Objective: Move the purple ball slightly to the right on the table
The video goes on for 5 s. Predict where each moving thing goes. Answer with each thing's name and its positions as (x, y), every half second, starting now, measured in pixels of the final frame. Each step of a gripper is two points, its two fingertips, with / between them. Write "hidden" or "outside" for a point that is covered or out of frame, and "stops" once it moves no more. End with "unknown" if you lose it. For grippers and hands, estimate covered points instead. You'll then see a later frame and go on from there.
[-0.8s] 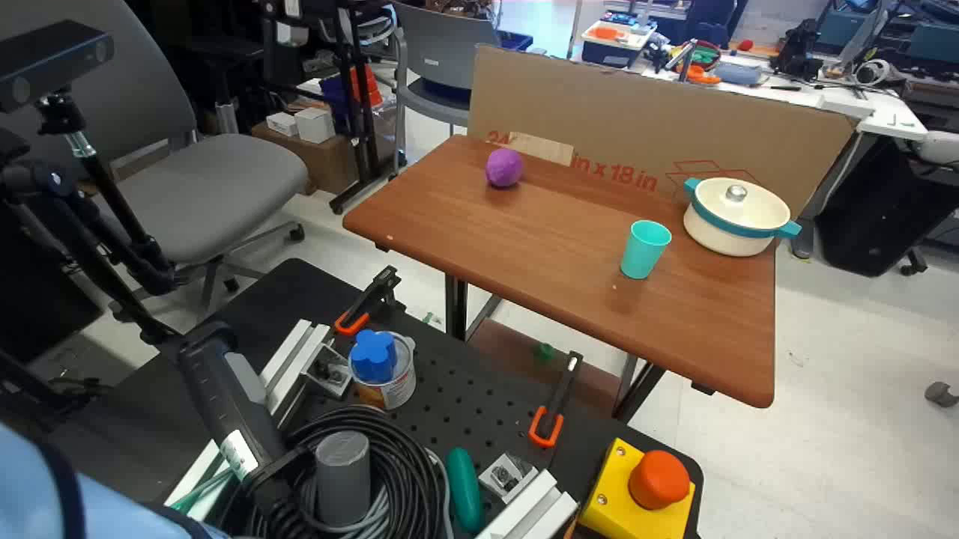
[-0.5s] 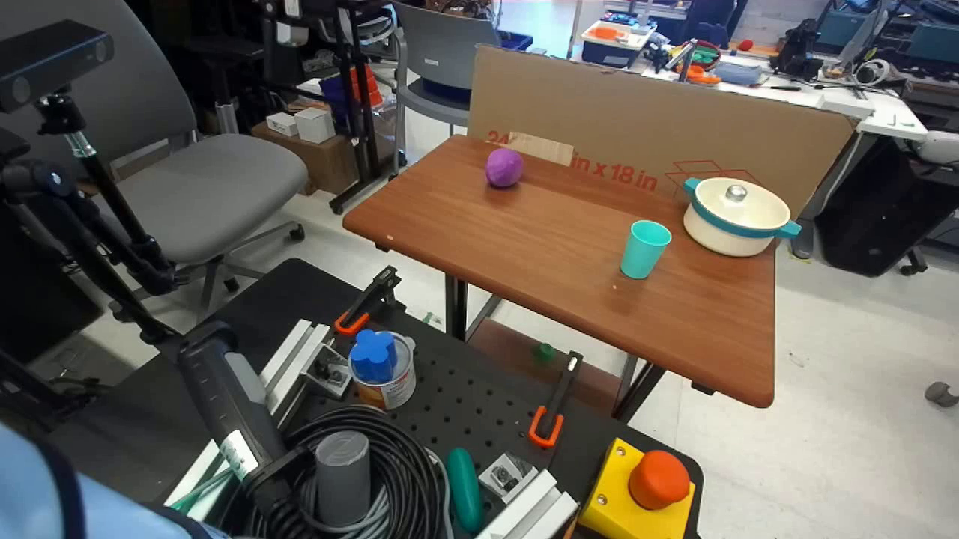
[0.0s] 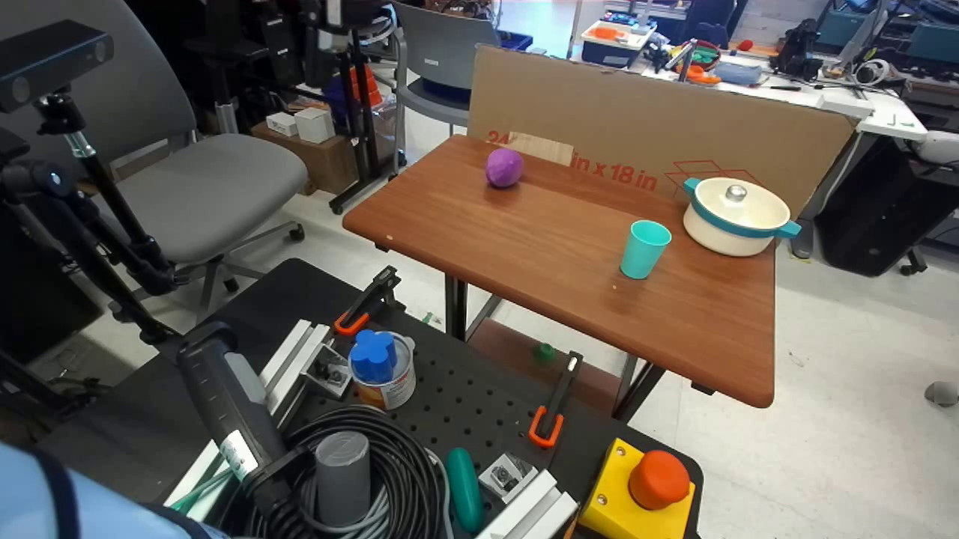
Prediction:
purple ball: (503, 168) (503, 168) (503, 168) (503, 168) (503, 168) (497, 165) (502, 158) (511, 180) (530, 210) (539, 237) (527, 228)
gripper: (321, 85)/(234, 50) (513, 79)/(444, 62) (556, 128)/(500, 115) (522, 129)/(477, 117) (529, 152)/(489, 140) (507, 177)/(484, 167) (503, 143)/(493, 139) (494, 180)/(484, 176) (534, 223)/(523, 218) (548, 259)/(536, 252) (535, 236)/(500, 220)

